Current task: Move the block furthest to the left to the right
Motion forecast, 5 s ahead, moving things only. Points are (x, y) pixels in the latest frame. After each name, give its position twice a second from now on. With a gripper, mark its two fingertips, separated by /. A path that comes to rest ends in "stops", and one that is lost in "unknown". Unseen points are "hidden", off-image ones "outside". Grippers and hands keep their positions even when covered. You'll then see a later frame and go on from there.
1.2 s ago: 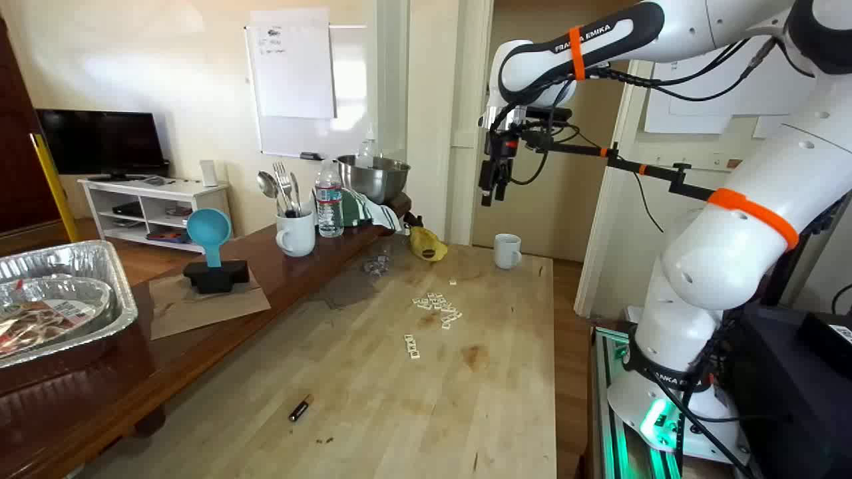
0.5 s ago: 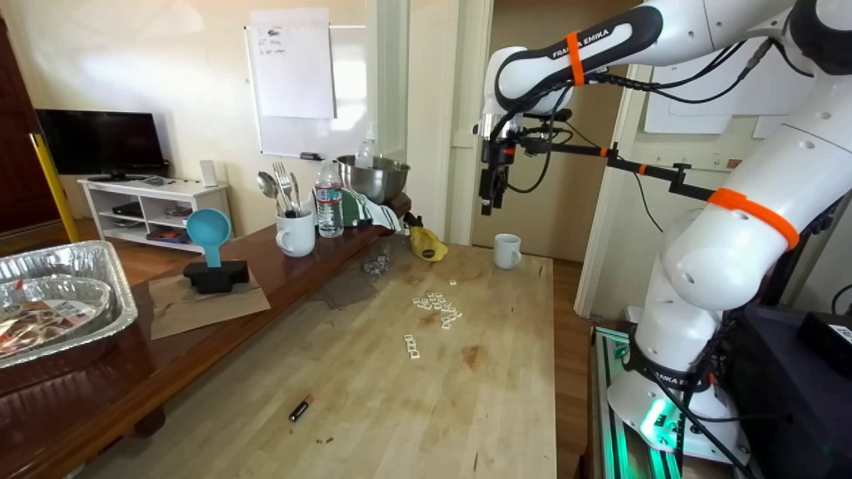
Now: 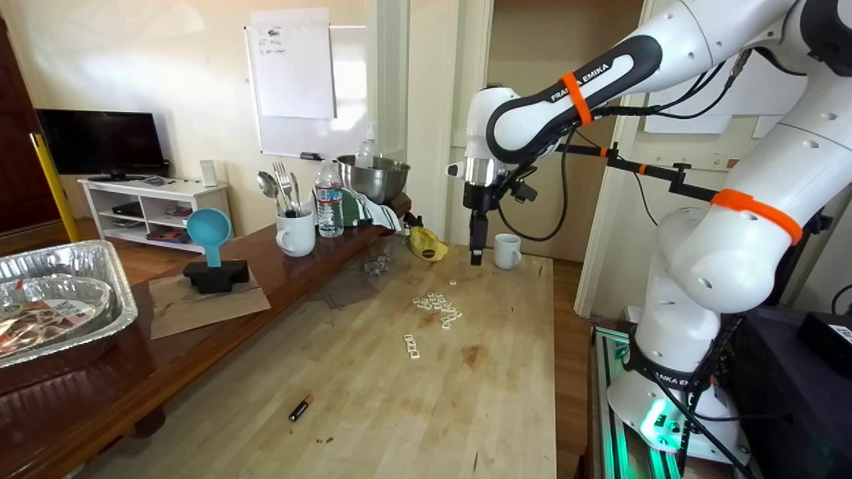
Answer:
small white letter tile: (414, 355) (414, 355) (414, 355) (414, 355) (414, 355) (414, 355) (414, 355) (414, 355) (415, 355) (419, 355) (433, 345)
gripper: (474, 251)/(476, 264) (456, 281)/(468, 299) (454, 287)/(467, 305) (443, 301)/(449, 316) (436, 333)/(437, 337) (423, 344)/(423, 345) (413, 349)/(413, 350) (410, 353)/(410, 354) (411, 354)/(411, 354) (415, 354)/(415, 354) (431, 345)/(431, 345)

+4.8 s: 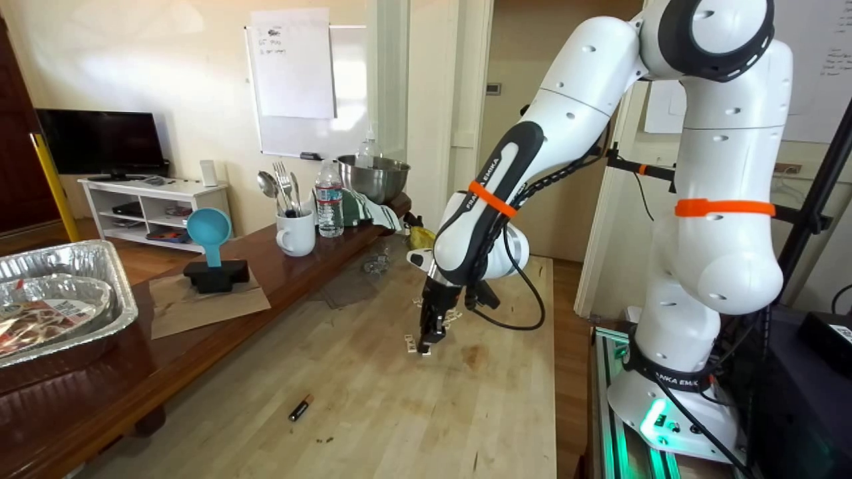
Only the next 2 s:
small white letter tile: (426, 353) (444, 335) (451, 323) stops
gripper: (422, 351)/(422, 351) (441, 332)/(441, 332) (447, 321)/(447, 321) (434, 317)/(434, 318) (425, 315)/(430, 330)

